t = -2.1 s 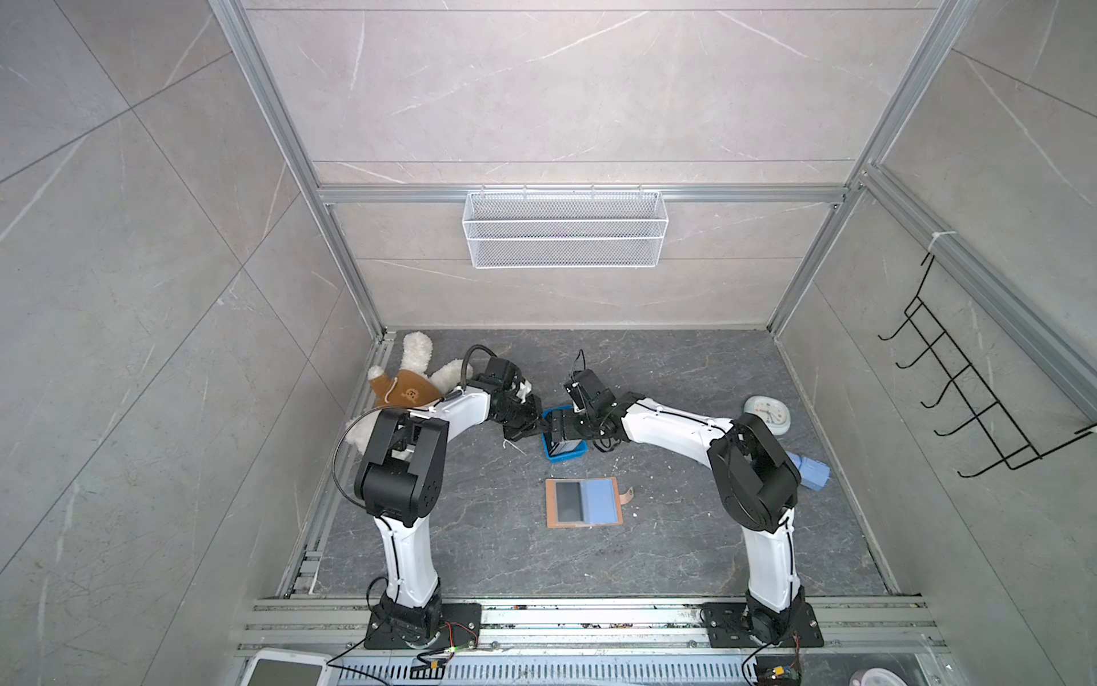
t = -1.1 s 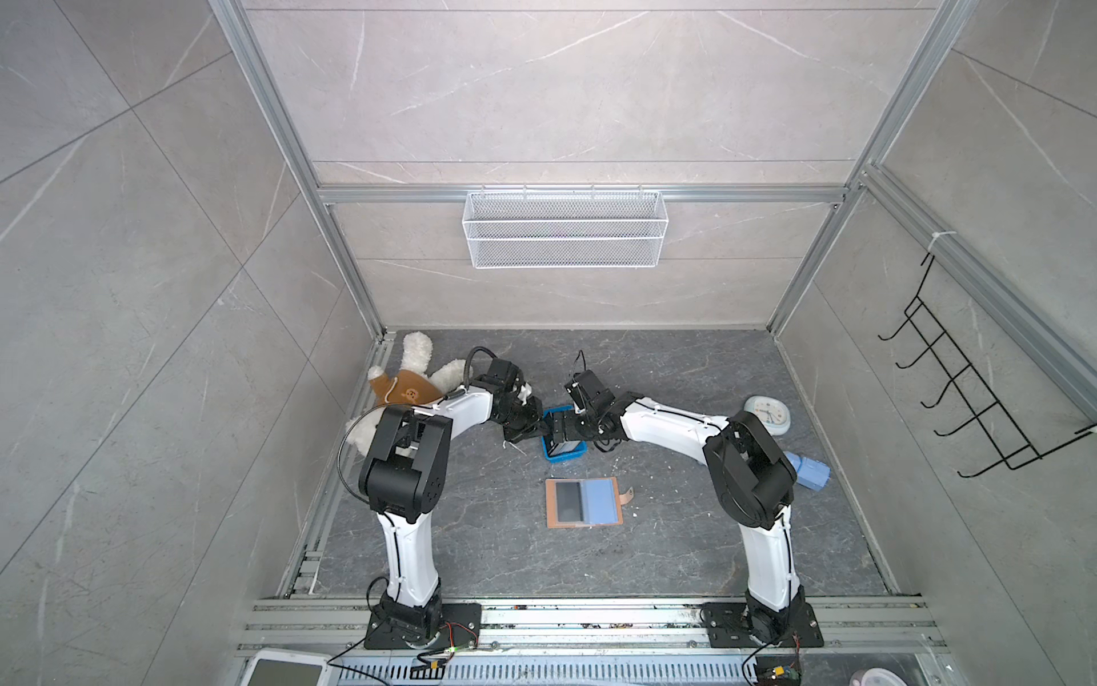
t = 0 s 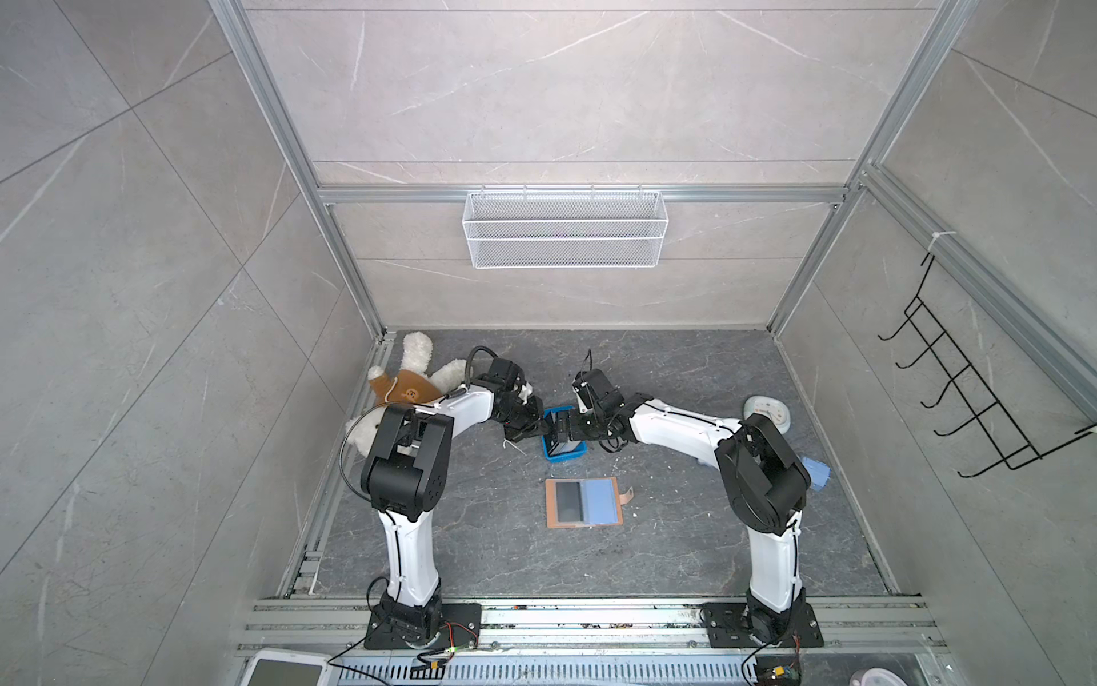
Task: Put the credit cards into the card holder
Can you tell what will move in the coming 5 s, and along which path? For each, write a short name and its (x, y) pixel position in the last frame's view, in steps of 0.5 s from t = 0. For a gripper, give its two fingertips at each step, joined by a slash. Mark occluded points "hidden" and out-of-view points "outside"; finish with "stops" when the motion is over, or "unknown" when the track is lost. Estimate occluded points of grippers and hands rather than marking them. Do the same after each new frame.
black credit card: (555, 432) (555, 432) (555, 432) (555, 432) (555, 432) (556, 433) (557, 434) (557, 434) (559, 424) (598, 410) (611, 413)
left gripper: (547, 422)/(543, 429) (547, 422)/(543, 429) (547, 422)/(543, 429) (548, 422)/(544, 429) (548, 422)/(545, 429) (549, 422)/(546, 429) (550, 422)/(546, 429) (550, 422)/(547, 429) (549, 418)/(545, 425) (559, 400)/(555, 406) (584, 412)/(581, 421)
right gripper: (559, 422)/(560, 437) (549, 419)/(552, 436) (551, 420)/(556, 437) (556, 421)/(561, 437) (562, 422)/(566, 436) (562, 425)/(565, 437) (562, 429)/(564, 438) (562, 430)/(564, 439) (564, 420)/(564, 427) (609, 410)/(609, 417) (623, 416)/(623, 422)

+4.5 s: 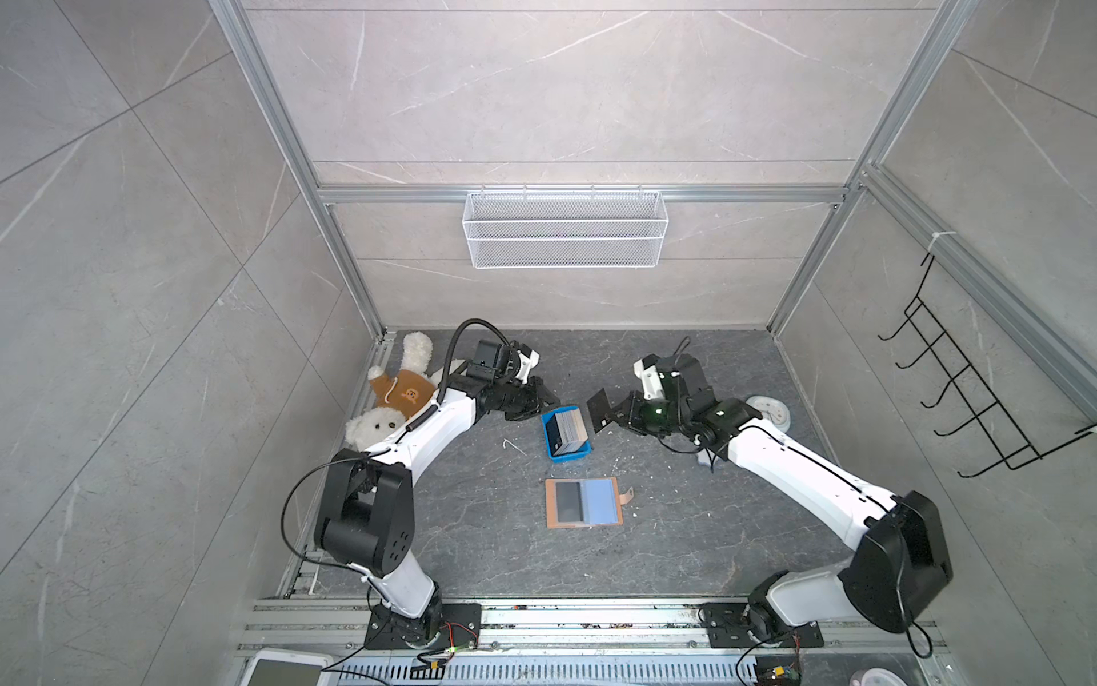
black credit card: (598, 410) (611, 413) (621, 415) (624, 415) (622, 412) (607, 442) (591, 472) (571, 489) (571, 496) stops
left gripper: (559, 400)/(555, 406) (584, 412)/(581, 421) (605, 420)/(603, 431) (611, 413)/(608, 426) (617, 412)/(614, 420) (600, 440)/(598, 448) (583, 468)/(583, 475) (564, 487)/(564, 494) stops
right gripper: (609, 410)/(609, 417) (623, 416)/(623, 422) (634, 420)/(634, 425) (634, 420)/(634, 425) (631, 418)/(631, 424) (630, 445)/(630, 450) (629, 472)/(629, 477) (624, 492)/(624, 499) (619, 501)/(621, 508) stops

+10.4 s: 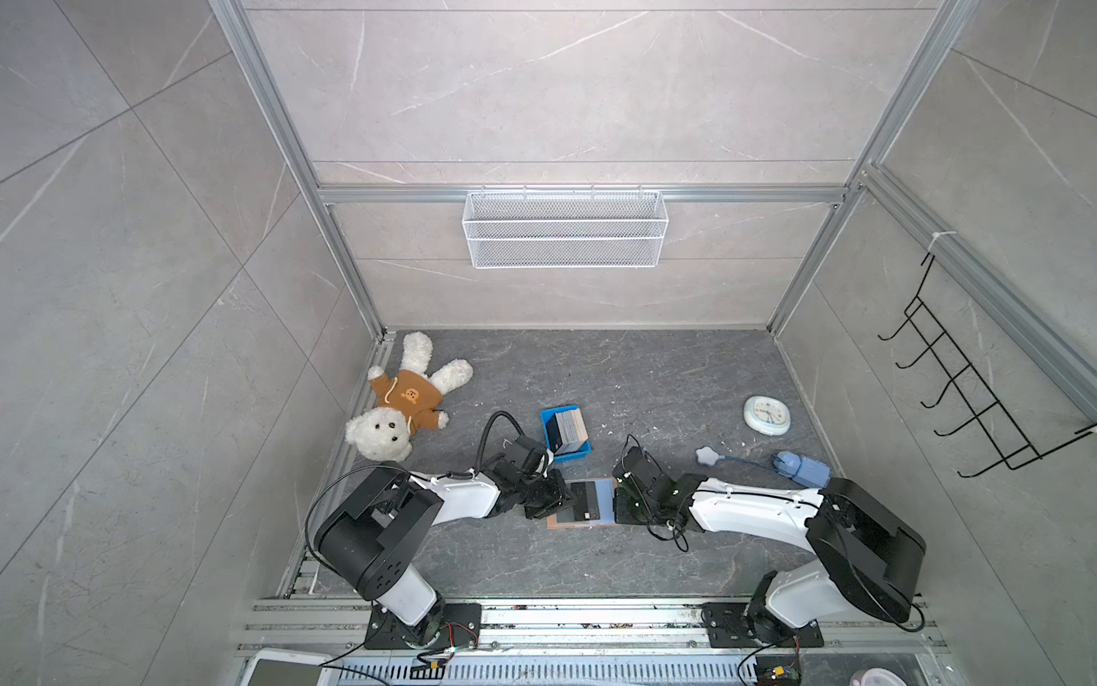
right gripper: (614, 502)/(615, 509) (614, 502)/(615, 509) (614, 502)/(615, 509) (614, 502)/(615, 509) (614, 500)/(616, 508) (614, 498)/(616, 507) (605, 504)/(608, 511) (601, 505)/(604, 512) (593, 500)/(597, 508) (577, 498)/(580, 506) (561, 501)/(565, 509)

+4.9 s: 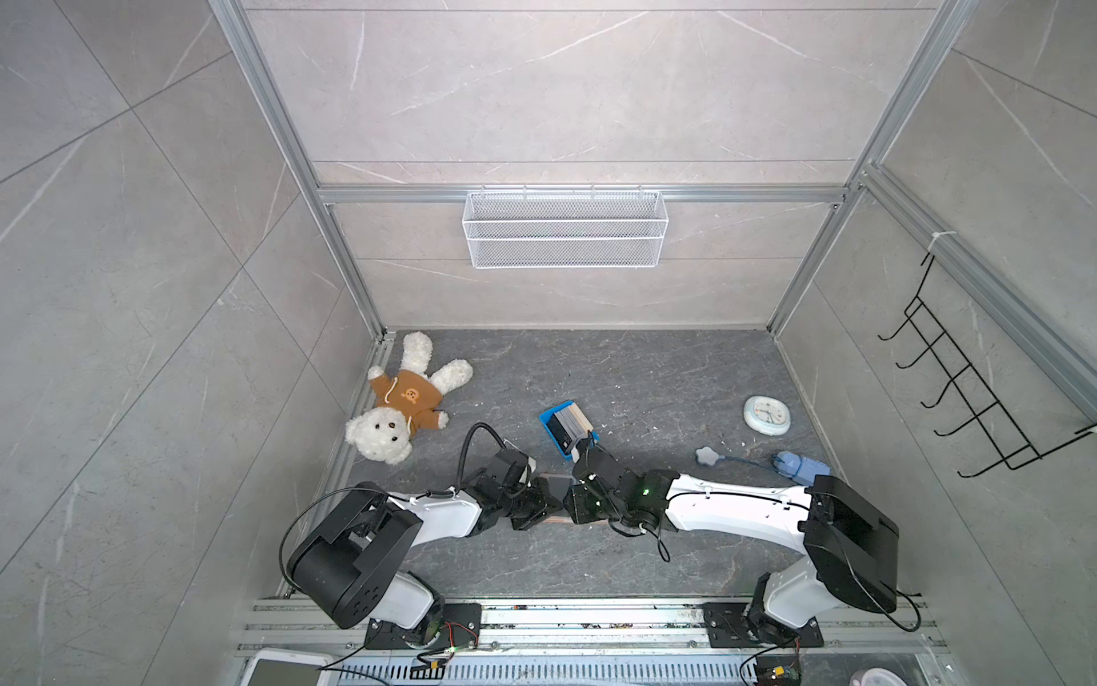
left gripper: (552, 504)/(550, 509) (554, 504)/(552, 509) (555, 504)/(553, 509) (550, 498)/(547, 504) (541, 482)/(538, 489) (535, 465)/(532, 473) (535, 451)/(532, 460) (539, 444)/(535, 451) (542, 440)/(539, 446) stops
right gripper: (562, 501)/(566, 509) (560, 501)/(563, 509) (572, 498)/(576, 508) (587, 496)/(591, 507) (597, 486)/(602, 502) (598, 467)/(607, 488) (593, 454)/(602, 475) (580, 443)/(588, 462) (570, 432)/(575, 450) (563, 426)/(567, 443) (560, 428)/(565, 445)

